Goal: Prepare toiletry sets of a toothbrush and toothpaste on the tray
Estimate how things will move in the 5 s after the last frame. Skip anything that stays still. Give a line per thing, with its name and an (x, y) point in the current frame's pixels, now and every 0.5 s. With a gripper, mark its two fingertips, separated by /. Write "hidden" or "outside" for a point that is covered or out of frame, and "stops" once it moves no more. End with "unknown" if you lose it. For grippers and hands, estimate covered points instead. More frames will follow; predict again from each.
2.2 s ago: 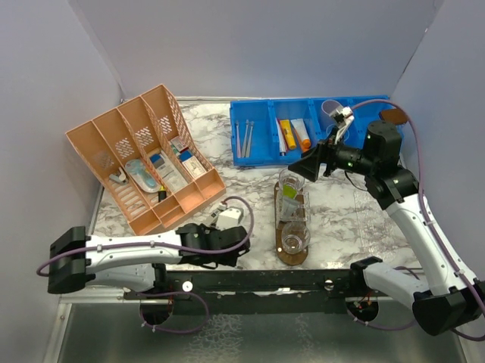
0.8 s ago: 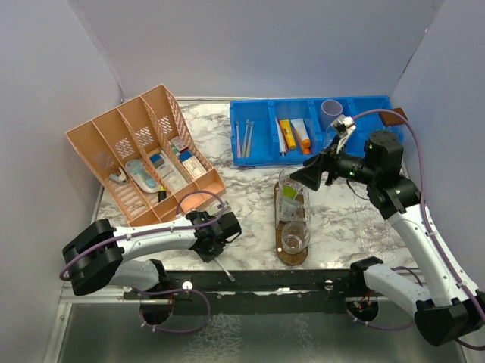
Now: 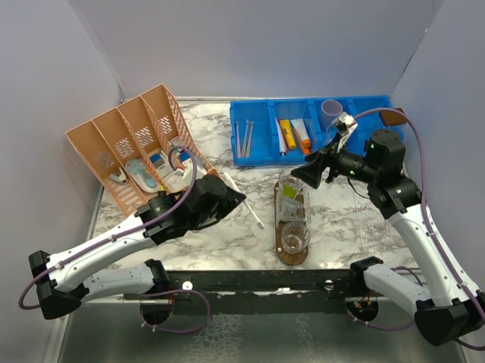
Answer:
white toothbrush: (244, 200) (258, 170) (264, 161) (265, 165) (272, 163) (300, 144) (321, 180) (315, 190) (309, 194) (307, 197) (305, 198)
robot's left gripper: (242, 198)/(244, 197) (258, 154)/(259, 152) (260, 161)/(260, 158) (261, 163)/(262, 160) (260, 173)/(262, 157) (238, 177)/(251, 157) (232, 178)/(249, 165) (232, 180)/(249, 167) stops
robot's right gripper: (293, 171)/(305, 157) (287, 180)/(295, 158) (277, 182)/(279, 162) (269, 181)/(270, 170) (270, 169)/(271, 167) (317, 132)/(319, 131) (330, 169)/(331, 169) (325, 178)/(326, 178) (321, 183)/(322, 183) (318, 185)/(320, 185) (317, 188)/(318, 188)

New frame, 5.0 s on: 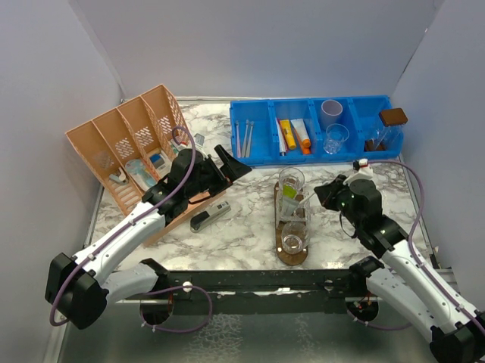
robot's left gripper: (233, 182)/(251, 169) (234, 182)/(251, 169) (232, 181)/(251, 171) (236, 158)/(260, 156) (243, 143)/(267, 144) (241, 129)/(259, 131) (244, 134)/(254, 136) (243, 136)/(251, 138) (247, 140)/(253, 141) (253, 140)/(255, 141) (253, 140)/(254, 140)
robot's right gripper: (317, 188)/(318, 188) (313, 189)/(318, 190) (322, 177)/(341, 180) (330, 162)/(358, 163) (330, 150)/(362, 149) (322, 139)/(352, 139) (325, 137)/(356, 137) (322, 143)/(352, 142) (322, 145)/(352, 145) (324, 145)/(353, 145) (326, 145)/(356, 145)

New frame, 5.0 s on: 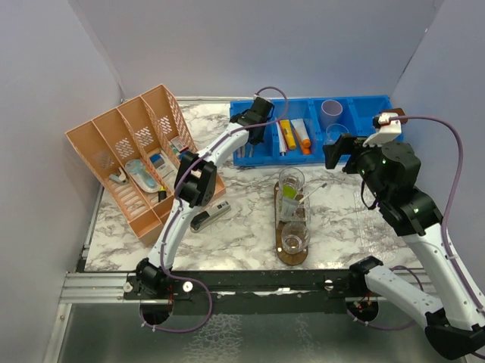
gray-beige toothbrush: (254, 139) (255, 139) (255, 139) (255, 139) (255, 138) (254, 139) (254, 139) (254, 139) (254, 139) (252, 135) (249, 129)
robot's left gripper: (253, 139)/(253, 139) (253, 119)/(255, 120) (251, 137)/(257, 139) (251, 132)/(258, 134) (257, 132)/(257, 132) (256, 117)/(258, 118) (251, 130)/(258, 132) (251, 136)/(257, 137) (254, 137)/(254, 137) (250, 130)/(251, 130) (258, 103)/(259, 103)
robot's right gripper: (326, 145)/(356, 145) (327, 146)/(357, 146) (327, 148)/(357, 148) (326, 151)/(355, 151) (326, 152)/(355, 152) (324, 154)/(352, 154) (324, 154)/(352, 154) (323, 155)/(352, 155) stops

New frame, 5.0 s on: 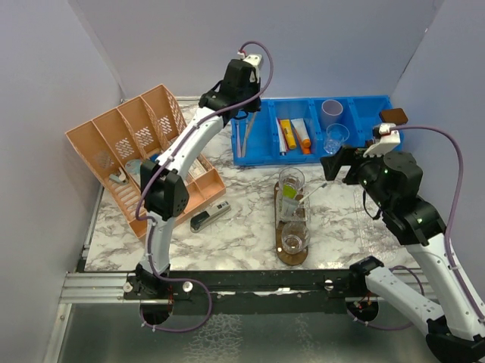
gray-beige toothbrush: (249, 129) (255, 136) (256, 148) (255, 149) (258, 149) (261, 148) (277, 144) (314, 153) (329, 176) (323, 193) (323, 195)
robot's left gripper: (258, 103)/(259, 103) (258, 129)/(258, 129) (263, 139)/(264, 140) (263, 140)/(263, 140) (264, 142)/(264, 142) (265, 142)/(265, 143) (260, 138)/(271, 148) (234, 122)/(261, 139) (222, 121)/(251, 135) stops
robot's right gripper: (323, 158)/(350, 157) (296, 168)/(312, 163) (274, 149)/(284, 149) (270, 136)/(277, 138) (266, 135)/(270, 136) (266, 135)/(267, 135) (277, 137)/(278, 137) (336, 140)/(338, 140) (343, 179)/(345, 178) (335, 187)/(337, 186) (336, 185)/(338, 184)

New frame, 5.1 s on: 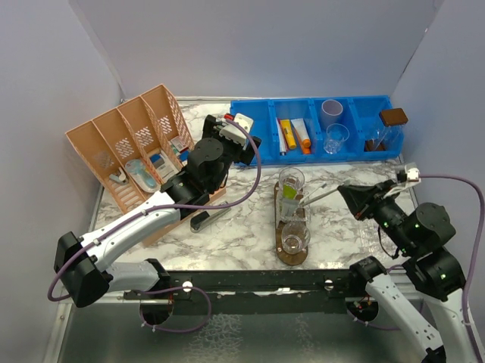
gray-beige toothbrush: (323, 195) (322, 200) (320, 201) (315, 202) (310, 206) (308, 207) (298, 218) stops
robot's right gripper: (341, 185)/(343, 184) (342, 189)/(343, 190) (336, 190)/(338, 190) (331, 191)/(332, 191) (322, 195)/(323, 195) (319, 195)/(321, 195) (316, 195)/(327, 197) (322, 190)/(335, 194) (312, 202)/(321, 205) (308, 201)/(315, 203) (307, 201)/(315, 204)

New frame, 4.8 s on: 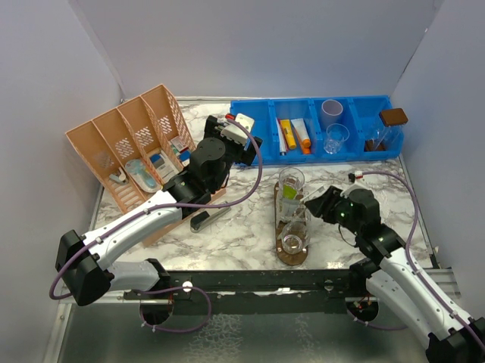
gray-beige toothbrush: (298, 219) (298, 217) (299, 216) (304, 213) (308, 204) (308, 204) (308, 207) (308, 207) (315, 198) (313, 188) (308, 179)
robot's left gripper: (225, 124)/(253, 137) (225, 124)/(253, 137) (225, 124)/(253, 137) (225, 124)/(253, 138) (225, 124)/(253, 138) (225, 124)/(253, 138) (225, 124)/(253, 138) (226, 125)/(254, 138) (252, 135)/(277, 151) (302, 168)/(312, 188) (314, 186)/(319, 197)
robot's right gripper: (307, 202)/(315, 205) (308, 199)/(315, 202) (310, 199)/(313, 200) (316, 195)/(319, 196) (321, 186)/(324, 186) (318, 185)/(321, 185) (316, 187)/(318, 186) (315, 187)/(317, 187) (324, 172)/(327, 171) (333, 160)/(336, 159) (327, 160)/(329, 160)

